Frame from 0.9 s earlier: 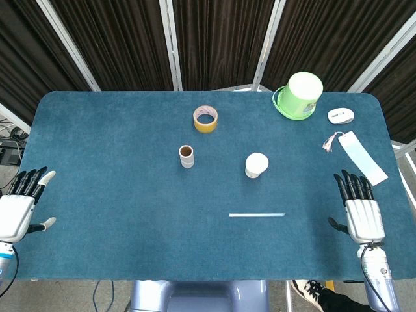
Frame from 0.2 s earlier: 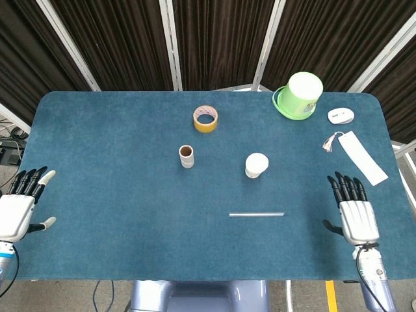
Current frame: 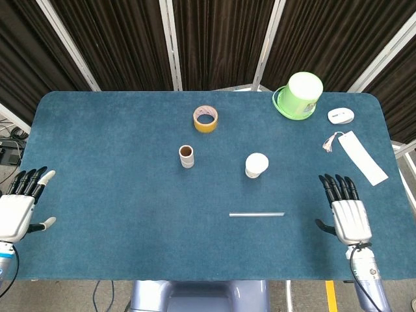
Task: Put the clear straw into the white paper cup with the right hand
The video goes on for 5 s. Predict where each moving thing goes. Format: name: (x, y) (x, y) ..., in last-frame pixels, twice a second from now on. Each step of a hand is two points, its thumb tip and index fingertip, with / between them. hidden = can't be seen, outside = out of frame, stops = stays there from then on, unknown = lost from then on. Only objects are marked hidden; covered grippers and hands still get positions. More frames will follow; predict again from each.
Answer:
clear straw: (257, 214) (257, 214) (257, 214) (257, 214) (257, 214) (255, 214) (253, 211) (257, 184) (261, 150) (258, 143) (259, 145)
right robot hand: (316, 220)/(320, 175) (285, 222)/(283, 200) (262, 226)/(262, 210) (255, 220)/(253, 209) (251, 218)/(249, 209) (249, 218)/(247, 210) (247, 213)/(246, 206) (252, 184)/(253, 178) (259, 149)/(262, 144) (257, 140)/(260, 136) (258, 141)/(261, 138)

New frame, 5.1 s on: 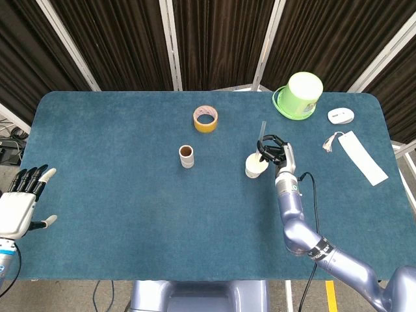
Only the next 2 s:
clear straw: (259, 146) (254, 153) stops
right robot hand: (259, 142)/(262, 139) (258, 146)/(263, 144) (261, 151)/(266, 144) (290, 184)/(298, 155) (330, 213)/(334, 168)

